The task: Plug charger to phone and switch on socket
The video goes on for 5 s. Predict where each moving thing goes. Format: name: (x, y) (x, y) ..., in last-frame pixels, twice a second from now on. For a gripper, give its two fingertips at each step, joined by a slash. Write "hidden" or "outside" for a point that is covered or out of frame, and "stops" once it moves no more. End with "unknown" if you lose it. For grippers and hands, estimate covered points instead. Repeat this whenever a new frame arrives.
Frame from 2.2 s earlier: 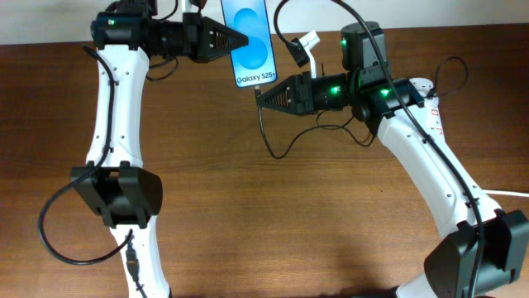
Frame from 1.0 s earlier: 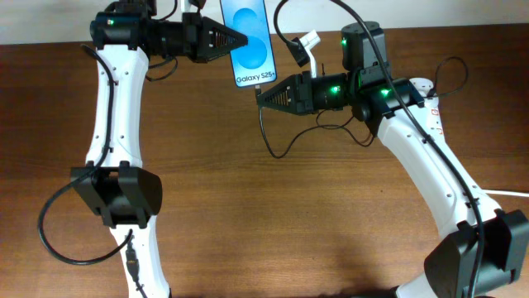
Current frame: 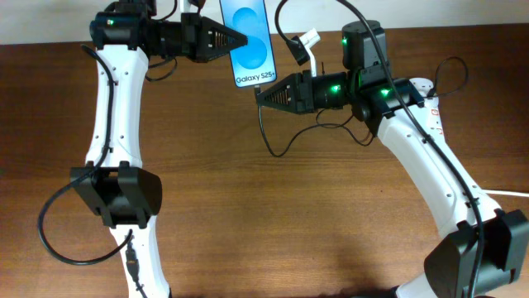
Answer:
blue-screen Galaxy phone: (249, 37) (251, 38) (250, 38) (247, 38) (240, 56) (235, 99) (246, 116) (254, 126) (256, 128) stops
black charging cable: (341, 126) (341, 125) (341, 125) (341, 125) (339, 129) (338, 140) (344, 146) (348, 150) stops
robot's left gripper: (246, 40)/(246, 40) (247, 40)/(247, 40) (247, 41)/(247, 41) (246, 41)/(246, 41) (230, 59)/(230, 59) (232, 101)/(232, 101) (244, 128)/(244, 128) (257, 126)/(257, 125) (243, 131)/(260, 124) (173, 50)/(214, 46) (170, 51)/(212, 47)
robot's right gripper: (258, 99)/(258, 99) (261, 99)/(261, 99) (261, 98)/(261, 98) (260, 95)/(260, 95) (262, 95)/(281, 104) (289, 124)/(323, 129) (291, 126)/(325, 131) (292, 128)/(326, 133) (294, 128)/(329, 134) (410, 100)/(442, 126) (473, 99)/(506, 130)

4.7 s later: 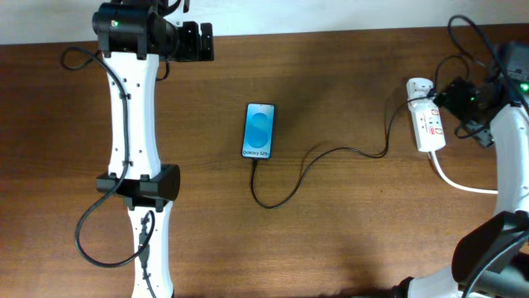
robot's right gripper: (447, 99)/(479, 128) (456, 108)/(492, 130) (443, 108)/(471, 131) (440, 105)/(468, 128) (442, 106)/(469, 129) (439, 106)/(467, 128) (438, 106)/(466, 127) (438, 92)/(467, 114) (422, 150)/(459, 172) (409, 169)/(445, 194) (373, 162)/(414, 164)

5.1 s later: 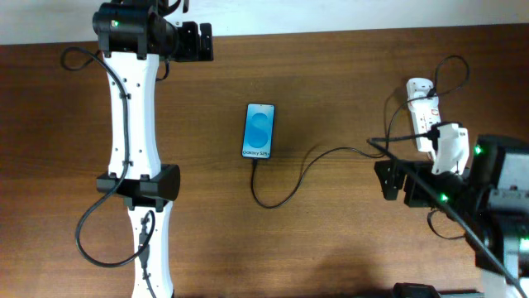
robot's left gripper: (169, 51)/(211, 47) (170, 51)/(211, 47) (170, 51)/(211, 47) (170, 51)/(212, 47) (170, 51)/(211, 47) (170, 51)/(211, 47) (170, 51)/(211, 47) (170, 50)/(212, 47) (180, 94)/(218, 91) (169, 126)/(210, 123) (140, 156)/(189, 157)
robot's right gripper: (377, 165)/(420, 166) (378, 186)/(425, 178) (374, 178)/(421, 169) (374, 173)/(421, 163) (369, 180)/(412, 174) stops

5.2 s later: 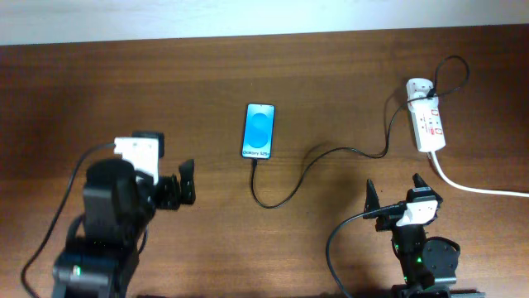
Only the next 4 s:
robot's left gripper: (143, 162)/(191, 163) (150, 166)/(195, 170) (140, 177)/(186, 179) (135, 183)/(181, 183) (138, 191)/(182, 189) stops

